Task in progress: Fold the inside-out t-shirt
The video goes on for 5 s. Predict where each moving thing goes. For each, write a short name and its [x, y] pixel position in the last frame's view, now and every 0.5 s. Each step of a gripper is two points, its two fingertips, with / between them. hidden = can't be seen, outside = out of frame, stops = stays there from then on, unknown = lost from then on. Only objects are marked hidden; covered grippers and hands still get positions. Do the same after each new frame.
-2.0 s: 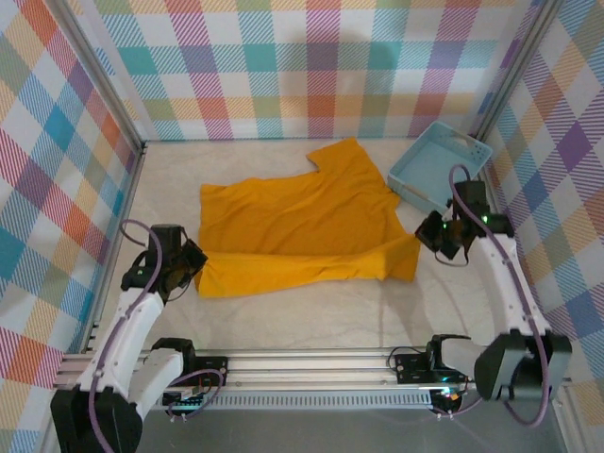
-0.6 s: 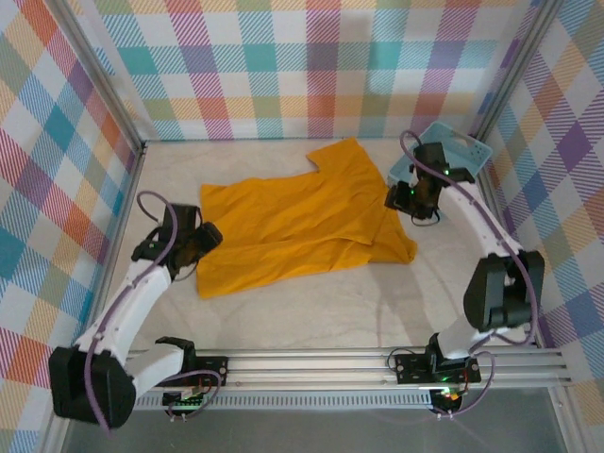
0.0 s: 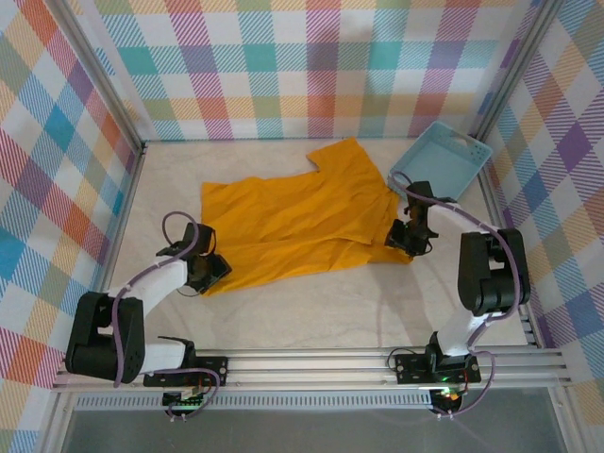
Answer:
orange t-shirt: [308, 224] [305, 224] [304, 224] [304, 224] [306, 224] [307, 233] [307, 248] [307, 258] stops
robot's left gripper: [211, 282]/[223, 272] [202, 277]/[215, 265] [209, 273]/[221, 263] [203, 271]/[214, 260] [206, 258]/[226, 243] [222, 265]/[242, 251] [209, 292]/[230, 274] [185, 255]/[209, 233] [191, 215]/[208, 201] [201, 215]/[211, 207] [203, 223]/[203, 223]
robot's right gripper: [390, 246]/[399, 250] [402, 239]/[413, 244] [396, 254]/[403, 257] [404, 253]/[409, 256] [400, 237]/[411, 241] [371, 243]/[384, 247] [379, 274]/[396, 283] [381, 237]/[403, 247] [368, 219]/[390, 226] [364, 213]/[387, 219] [351, 182]/[372, 183]

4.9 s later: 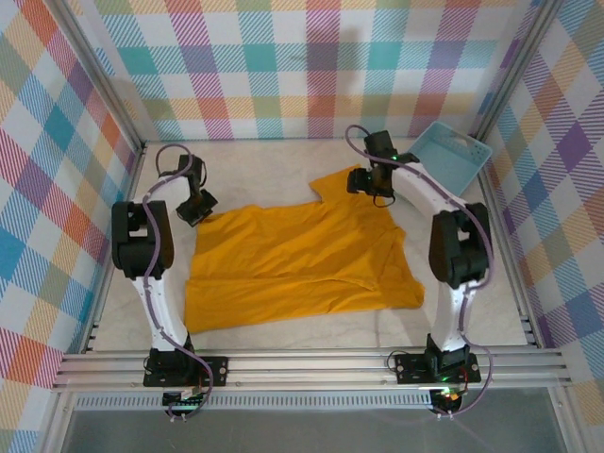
orange t-shirt: [307, 258] [308, 260] [308, 260] [308, 260] [308, 256] [307, 252] [304, 261] [302, 269] stops
robot's left gripper: [204, 217]/[204, 217] [201, 238]/[202, 238] [202, 238]/[202, 238] [200, 233]/[200, 232] [194, 225]/[194, 225] [184, 216]/[184, 216] [180, 233]/[180, 232] [181, 259]/[181, 258] [187, 291]/[187, 291] [187, 306]/[189, 304] [180, 295]/[189, 281]
robot's right gripper: [354, 187]/[375, 189] [345, 168]/[366, 167] [344, 171]/[362, 169] [352, 171]/[352, 171] [357, 148]/[358, 148] [367, 149]/[368, 149] [382, 181]/[383, 181] [400, 225]/[401, 225] [403, 252]/[404, 253] [407, 264]/[409, 265] [397, 251]/[413, 256]

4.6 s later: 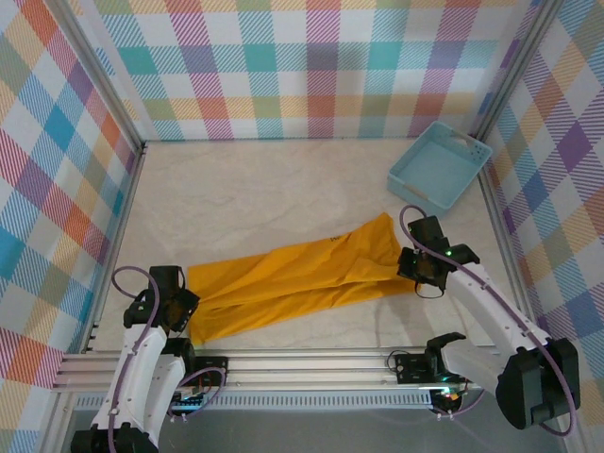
orange t-shirt: [302, 277] [303, 271] [304, 266] [306, 260] [306, 260] stops
robot's left gripper: [187, 309]/[190, 305] [182, 282]/[192, 268] [205, 293]/[217, 281] [206, 263]/[216, 250] [201, 236]/[214, 224] [202, 239]/[204, 238] [190, 243]/[199, 235] [200, 246]/[216, 233] [204, 262]/[220, 251] stops
robot's right gripper: [405, 267]/[411, 269] [389, 243]/[405, 248] [363, 247]/[376, 251] [376, 240]/[387, 246] [377, 232]/[389, 237] [385, 235]/[398, 241] [386, 235]/[406, 242] [395, 238]/[419, 246] [388, 243]/[409, 250] [379, 243]/[388, 246] [389, 246]/[390, 246]

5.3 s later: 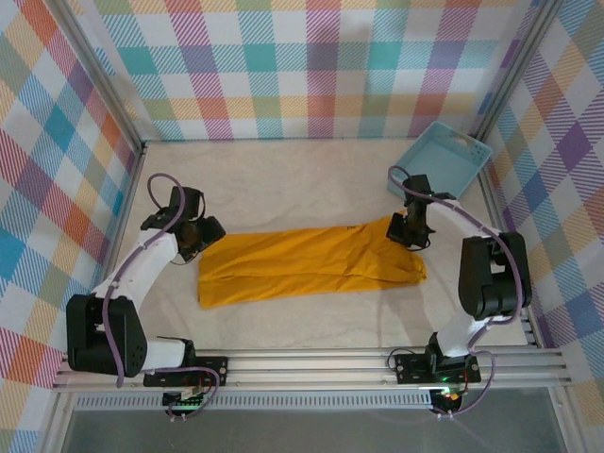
orange t-shirt: [312, 260] [317, 260] [331, 257] [325, 258] [317, 260] [303, 263] [298, 264] [294, 266] [289, 268] stops
robot's left gripper: [196, 248]/[216, 234] [190, 267]/[212, 254] [209, 276]/[228, 269] [244, 278]/[256, 274] [244, 279]/[253, 275] [244, 279]/[252, 275] [244, 279]/[252, 275] [242, 283]/[251, 278] [214, 280]/[231, 270] [209, 278]/[227, 267] [200, 286]/[217, 273]
robot's right gripper: [396, 241]/[396, 241] [400, 234]/[401, 234] [408, 218]/[409, 218] [382, 204]/[383, 204] [322, 221]/[323, 221] [278, 237]/[279, 237] [270, 241]/[271, 241] [261, 236]/[265, 236] [264, 231]/[280, 229] [278, 247]/[296, 246] [264, 258]/[274, 257]

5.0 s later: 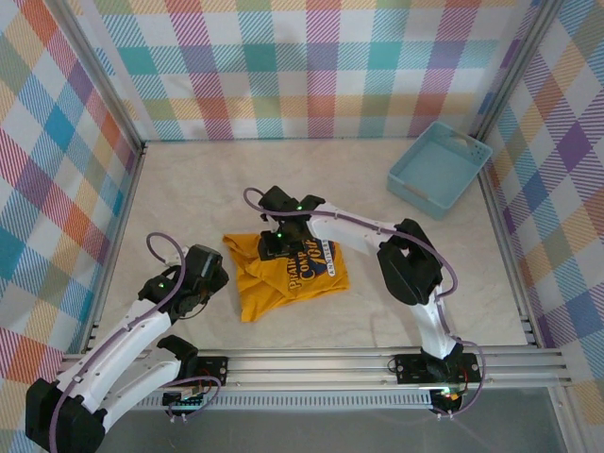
orange t-shirt: [288, 268] [288, 268] [288, 268] [288, 268] [289, 270] [292, 272] [299, 275] [306, 278] [310, 277] stops
robot's left gripper: [200, 286]/[216, 273] [204, 287]/[220, 275] [203, 287]/[220, 274] [194, 289]/[211, 275] [224, 285]/[241, 276] [231, 291]/[236, 289] [241, 240]/[251, 237] [242, 294]/[256, 287] [279, 241]/[282, 239] [271, 229]/[287, 224] [280, 234]/[290, 231]
robot's right gripper: [264, 258]/[275, 257] [273, 244]/[296, 241] [265, 262]/[279, 260] [241, 295]/[255, 288] [294, 237]/[312, 234] [326, 263]/[342, 262] [312, 272]/[332, 271] [337, 248]/[355, 248] [340, 292]/[354, 293] [348, 241]/[366, 246] [343, 237]/[355, 241]

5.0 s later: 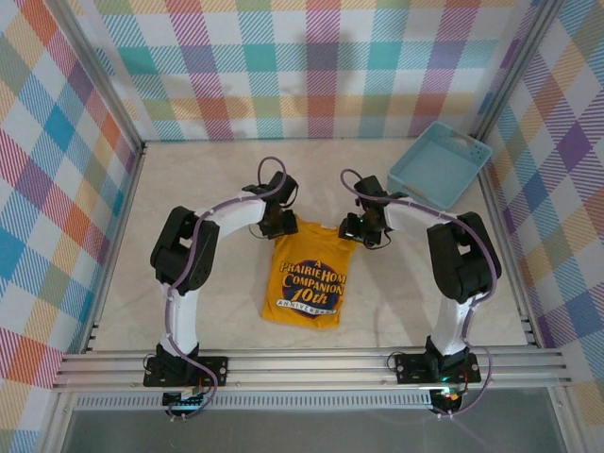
orange t-shirt: [308, 273] [308, 270] [308, 268] [308, 265] [307, 265] [306, 265] [308, 259] [303, 210] [300, 184] [305, 223] [307, 228]
robot's left gripper: [280, 233]/[290, 231] [292, 221]/[292, 221] [279, 228]/[279, 228] [263, 226]/[277, 220] [266, 233]/[282, 225] [271, 231]/[277, 229] [290, 229]/[290, 229] [276, 187]/[277, 186] [264, 139]/[264, 139] [272, 218]/[272, 218] [267, 217]/[268, 217]
robot's right gripper: [343, 237]/[355, 241] [341, 230]/[343, 231] [337, 216]/[338, 216] [341, 218]/[357, 221] [336, 231]/[353, 238] [326, 231]/[335, 235] [325, 233]/[327, 234] [323, 188]/[324, 189] [318, 138]/[319, 138] [329, 212]/[330, 212] [330, 210]/[331, 209]

